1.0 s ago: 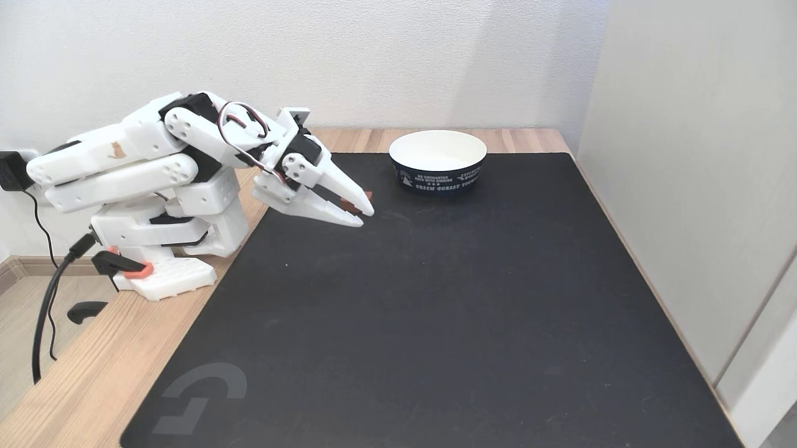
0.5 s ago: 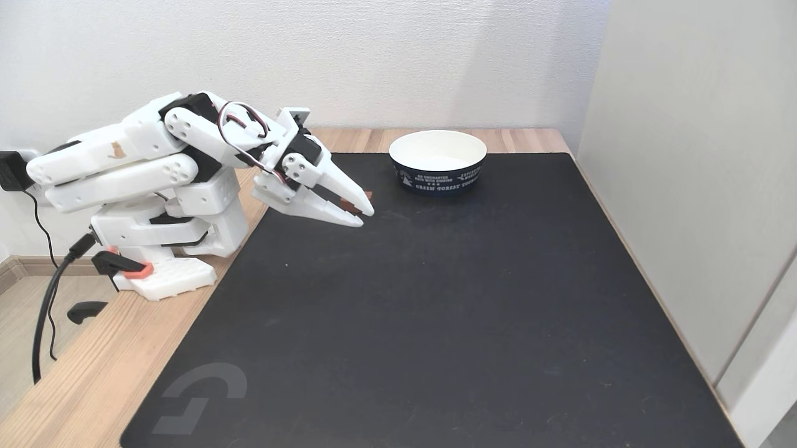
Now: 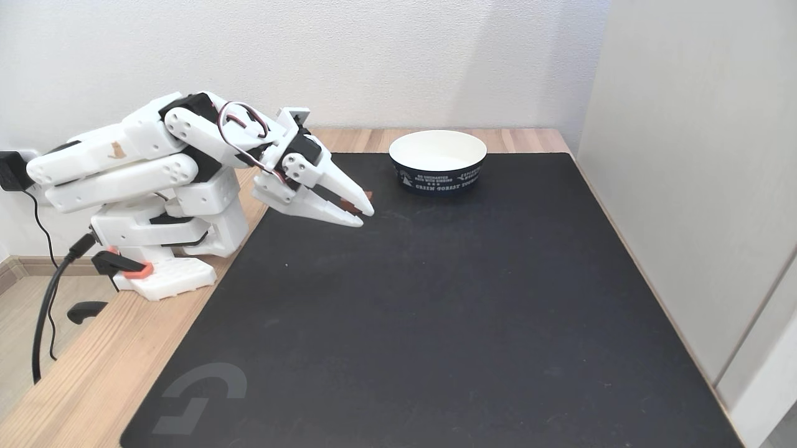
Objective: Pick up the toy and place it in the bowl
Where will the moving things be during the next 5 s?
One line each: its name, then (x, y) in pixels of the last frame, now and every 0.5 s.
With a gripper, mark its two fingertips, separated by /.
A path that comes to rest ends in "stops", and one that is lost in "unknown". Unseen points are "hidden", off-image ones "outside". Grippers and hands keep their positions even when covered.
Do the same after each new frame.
gripper: (362, 224)/(364, 222) (362, 224)/(364, 222) (362, 224)/(364, 222) (364, 225)/(380, 207) (363, 225)/(388, 197) (356, 202)/(383, 183) (351, 168)/(387, 166) (331, 183)/(366, 185) (339, 203)/(373, 206) (339, 212)/(368, 216) (344, 208)/(353, 209)

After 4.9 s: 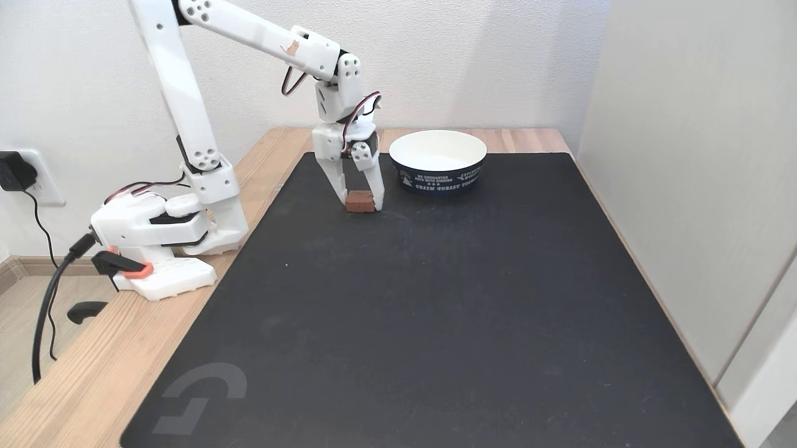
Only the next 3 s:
small brown block: (360, 202) (400, 164) (432, 136) (434, 152) (435, 162) stops
gripper: (344, 209)/(352, 210) (380, 116)/(388, 113) (430, 148)/(438, 146) (432, 127)/(436, 125) (399, 168)/(401, 166) (362, 226)/(364, 224) (361, 227)/(362, 225)

